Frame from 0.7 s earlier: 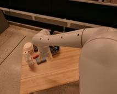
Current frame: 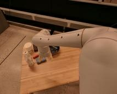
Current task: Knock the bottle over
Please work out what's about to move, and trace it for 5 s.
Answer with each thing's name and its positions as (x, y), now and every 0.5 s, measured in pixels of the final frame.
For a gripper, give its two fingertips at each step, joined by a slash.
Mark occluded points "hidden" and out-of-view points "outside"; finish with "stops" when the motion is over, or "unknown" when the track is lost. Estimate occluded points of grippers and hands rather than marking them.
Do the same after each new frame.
white bottle: (29, 59) (29, 59) (29, 59) (29, 59) (29, 59) (29, 59) (29, 59) (29, 59) (29, 58) (28, 56) (25, 58)
robot's right gripper: (41, 62)/(52, 60) (41, 62)/(52, 60) (41, 62)/(52, 60) (41, 61)/(52, 60) (36, 60)/(47, 57) (35, 61)/(46, 57) (31, 68)/(40, 61) (33, 64)/(42, 58) (30, 63)/(38, 58) (28, 56)/(36, 50) (32, 52)/(40, 46)

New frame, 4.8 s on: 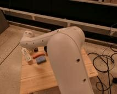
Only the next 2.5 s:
white bottle: (27, 55) (21, 63) (16, 72) (15, 73) stops
robot's right gripper: (29, 52)/(37, 46) (34, 54)/(43, 48) (35, 55)/(43, 49) stops

